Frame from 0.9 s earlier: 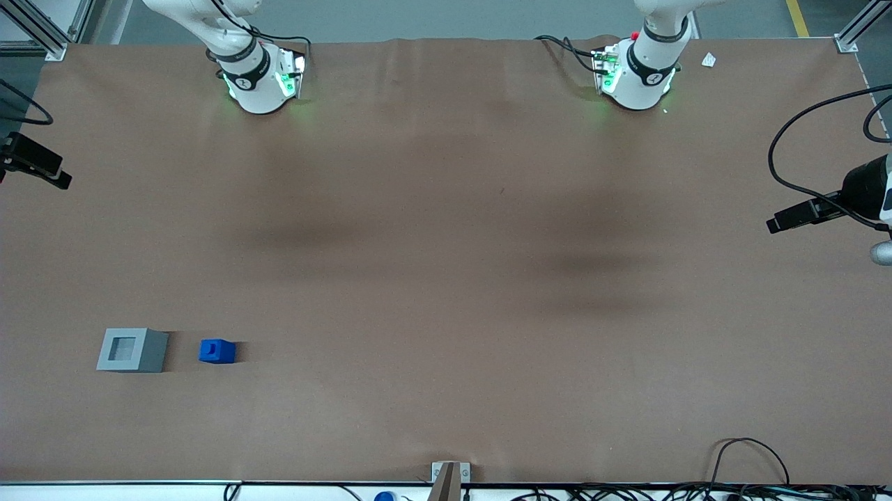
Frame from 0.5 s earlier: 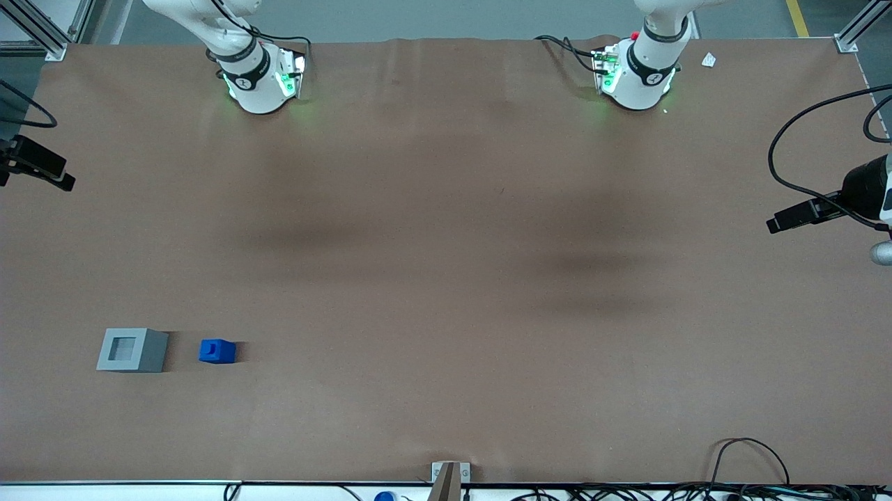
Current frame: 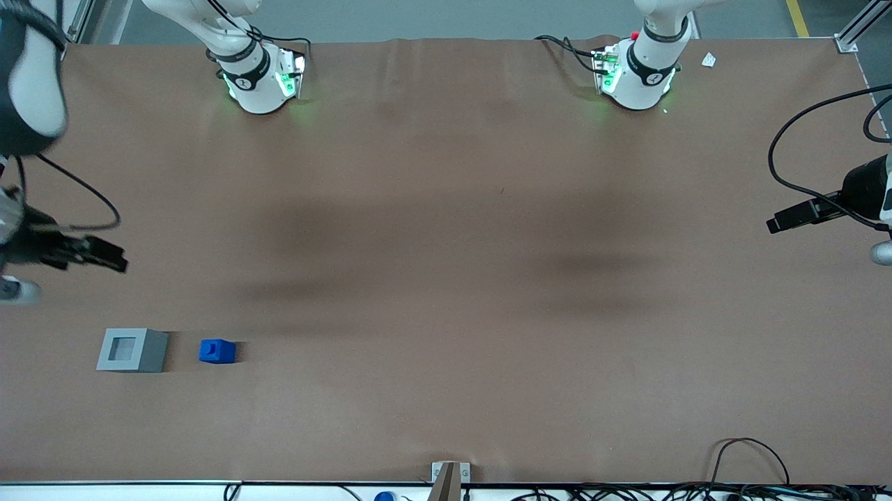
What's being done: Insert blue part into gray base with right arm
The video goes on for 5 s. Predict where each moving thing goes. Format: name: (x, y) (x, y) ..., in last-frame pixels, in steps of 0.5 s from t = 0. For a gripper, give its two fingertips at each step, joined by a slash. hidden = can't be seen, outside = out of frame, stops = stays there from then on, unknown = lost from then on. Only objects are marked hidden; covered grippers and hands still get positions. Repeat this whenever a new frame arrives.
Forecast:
blue cube part: (217, 351) (217, 351) (217, 351) (217, 351) (206, 350) (185, 350) (163, 348) (139, 347) (115, 345) stops
left gripper: (124, 253)/(125, 269) (187, 308)/(186, 321) (209, 324)/(207, 336) (229, 336)/(227, 349) (224, 342)/(221, 354) (198, 341)/(195, 354) (172, 340)/(169, 353) (148, 339)/(145, 351) (123, 337)/(120, 350) stops

